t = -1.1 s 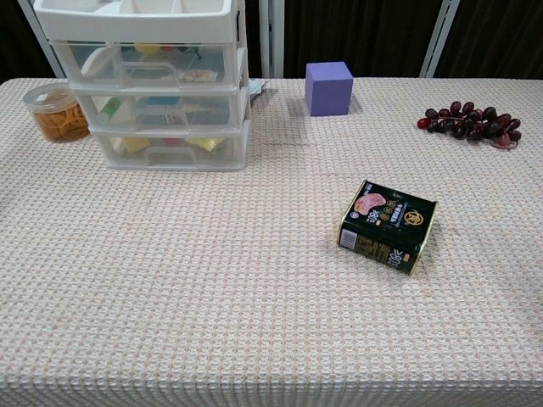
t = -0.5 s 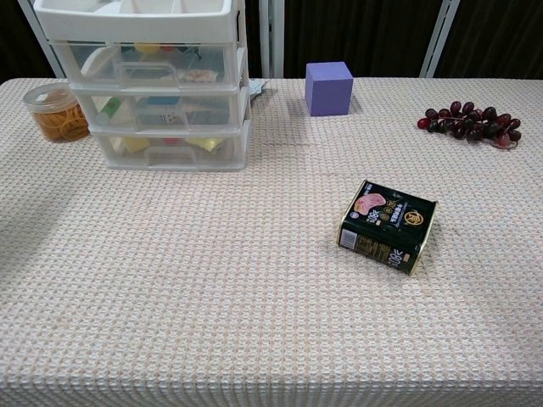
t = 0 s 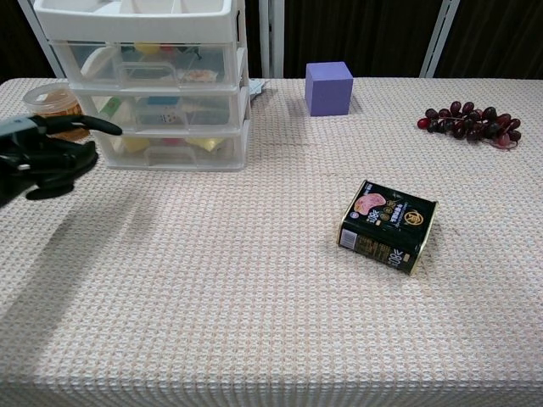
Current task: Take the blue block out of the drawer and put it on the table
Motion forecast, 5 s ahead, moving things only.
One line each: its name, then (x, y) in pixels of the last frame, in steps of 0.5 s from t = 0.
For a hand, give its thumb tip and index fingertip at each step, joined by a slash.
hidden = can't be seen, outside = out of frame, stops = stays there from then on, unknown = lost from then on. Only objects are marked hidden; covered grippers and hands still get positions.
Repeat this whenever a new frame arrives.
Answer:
blue and white block: (163, 107) (163, 107) (163, 107) (162, 107) (160, 110) (155, 115) (156, 115) (157, 116) (153, 128) (148, 146) (147, 148)
clear plastic drawer: (160, 112) (160, 112) (160, 112) (159, 112) (156, 115) (151, 121) (152, 121) (153, 122) (150, 131) (145, 142) (142, 142)
black and silver robot hand: (120, 131)/(93, 154) (167, 133)/(148, 150) (171, 120)/(156, 134) (181, 120)/(165, 133) (176, 124)/(160, 138) (159, 134)/(139, 157) (96, 142)/(98, 159) (64, 160)/(120, 113) (81, 164)/(128, 135) (88, 166)/(121, 149) (77, 128)/(111, 97)

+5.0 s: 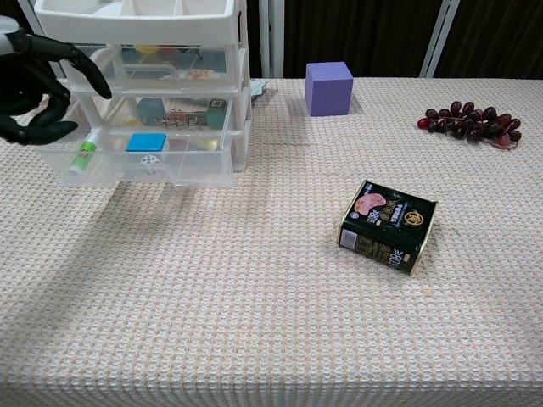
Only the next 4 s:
blue and white block: (147, 148) (147, 149) (148, 153) (147, 147) (138, 124) (174, 183) (201, 244) (205, 250) (205, 250)
black and silver robot hand: (75, 126)/(109, 96) (114, 149)/(142, 117) (131, 162)/(157, 133) (137, 159)/(159, 132) (130, 139)/(149, 106) (160, 200)/(191, 166) (172, 231)/(210, 191) (147, 184)/(197, 116) outside

